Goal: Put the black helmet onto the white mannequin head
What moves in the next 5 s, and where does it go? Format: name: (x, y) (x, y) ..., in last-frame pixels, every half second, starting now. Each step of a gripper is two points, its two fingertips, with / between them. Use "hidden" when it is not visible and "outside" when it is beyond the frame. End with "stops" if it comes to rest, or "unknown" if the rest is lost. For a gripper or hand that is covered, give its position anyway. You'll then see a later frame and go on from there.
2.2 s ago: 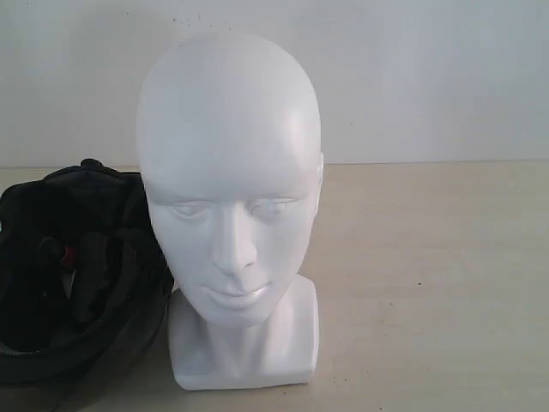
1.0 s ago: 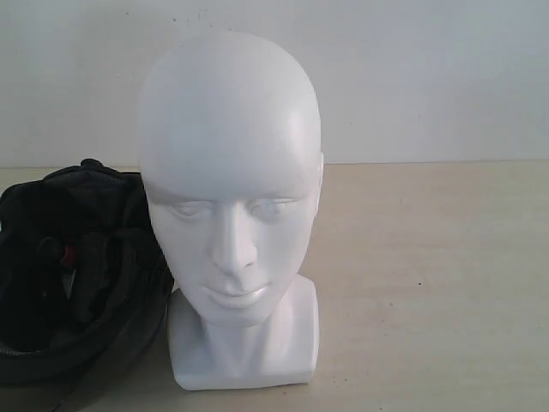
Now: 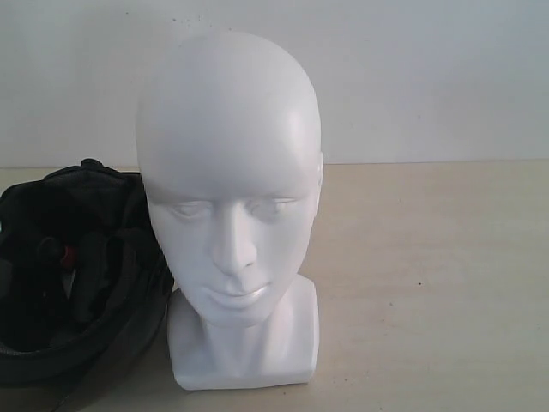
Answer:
black helmet with tinted visor: (75, 280) (75, 280) (75, 280) (75, 280) (75, 280) (77, 279) (78, 281) (73, 272) (73, 270) (63, 279) (58, 285)
robot's left gripper: outside (63, 260)/(87, 258) (138, 279)/(167, 284) (124, 283)/(156, 293) (120, 293)/(166, 308) (137, 294)/(182, 303) (142, 307)/(187, 315) (146, 299)/(172, 303) (148, 299)/(173, 304) (131, 301)/(152, 305) (112, 320)/(133, 326)

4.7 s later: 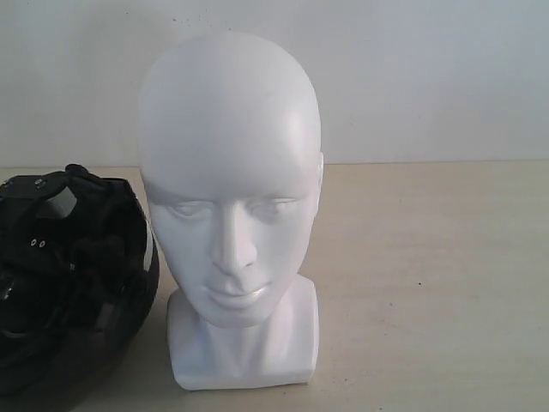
black helmet with tinted visor: (58, 283) (58, 287) (58, 288) (62, 288) (68, 288) (65, 288) (56, 288) (52, 288) (43, 293) (24, 261) (6, 219)
robot's left gripper: (116, 315)/(137, 321) (111, 325)/(132, 332) (110, 328)/(131, 336) (105, 333)/(138, 345) (105, 327)/(138, 340) (101, 344)/(132, 362) (100, 351)/(122, 367) (102, 347)/(124, 361) (76, 305)/(96, 314) (38, 247)/(59, 253) outside

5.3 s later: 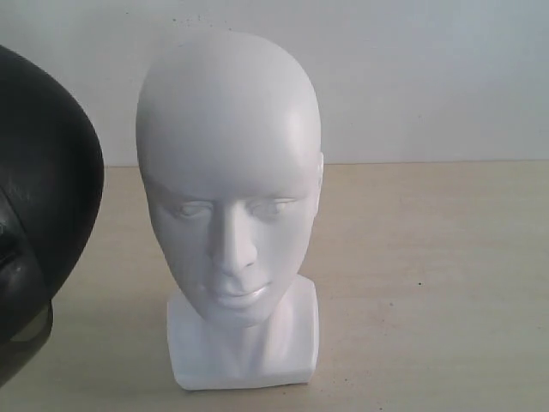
black helmet with tinted visor: (0, 193) hidden hidden hidden hidden hidden hidden (73, 0) (137, 0) (189, 0) hidden

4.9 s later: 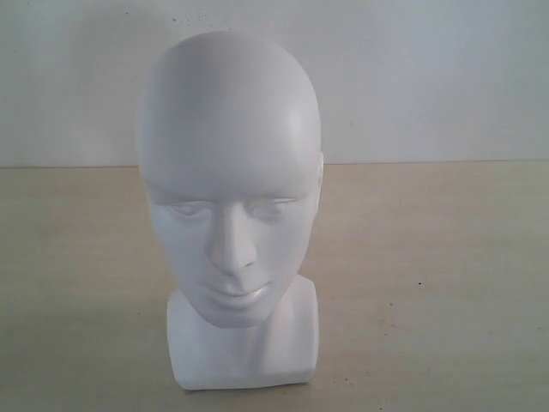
black helmet with tinted visor: hidden (352, 0) (355, 0) (356, 0) (333, 2) (303, 13) (269, 35) (248, 56) (233, 76) (229, 81) (230, 101)
robot's left gripper: outside outside outside outside outside outside outside outside (63, 1)/outside (62, 18)/outside (68, 71)/(33, 23)

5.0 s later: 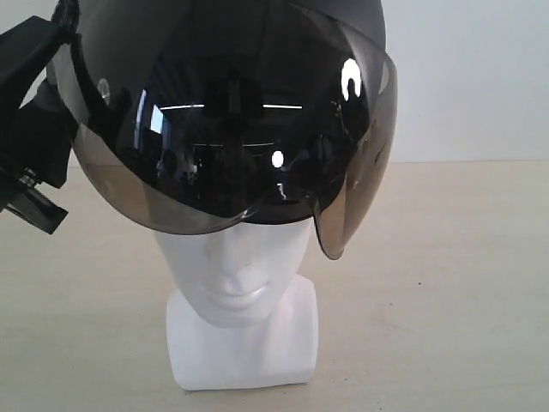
black helmet with tinted visor: (230, 101) (259, 136) (262, 134) (262, 134) (262, 134) (262, 134) (262, 134) (262, 134) (261, 134) (256, 132) (254, 130)
robot's left gripper: (68, 71)/(33, 23) (12, 130)/(9, 125) (10, 132)/(8, 127) outside (28, 236)/(29, 234) outside outside outside outside outside outside
robot's right gripper: outside outside outside outside outside outside (457, 240)/(458, 240) (417, 228)/(417, 229) (379, 217)/(379, 218) (328, 190)/(328, 190) (326, 183)/(326, 184)

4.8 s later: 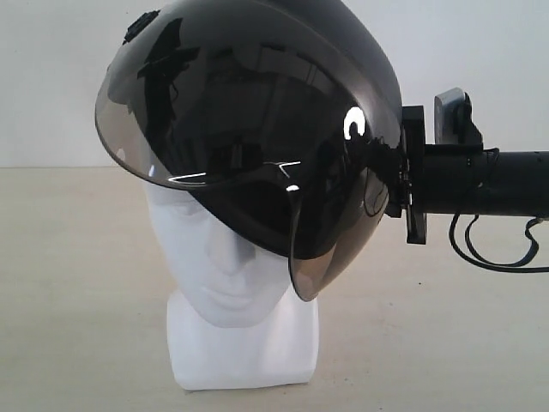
black helmet with tinted visor: (254, 130) (254, 130) (254, 130) (254, 130) (254, 130) (254, 130) (254, 130) (253, 128) (251, 126) (244, 126) (236, 122)
robot's left gripper: outside outside outside (39, 56)/(43, 57) (50, 83)/(61, 87) (57, 58)/(97, 103) (86, 55)/(122, 102) (115, 67)/(134, 95) (122, 83)/(125, 88) (116, 108)/(119, 113) (109, 143)/(111, 147)
robot's right gripper: (326, 183)/(326, 184) (326, 183)/(326, 183) (326, 183)/(326, 183) (326, 183)/(326, 183) (326, 185)/(326, 185) (326, 187)/(326, 187) (326, 187)/(326, 187) (326, 187)/(326, 187) (325, 186)/(326, 187) (332, 165)/(332, 166) (332, 142)/(332, 142)

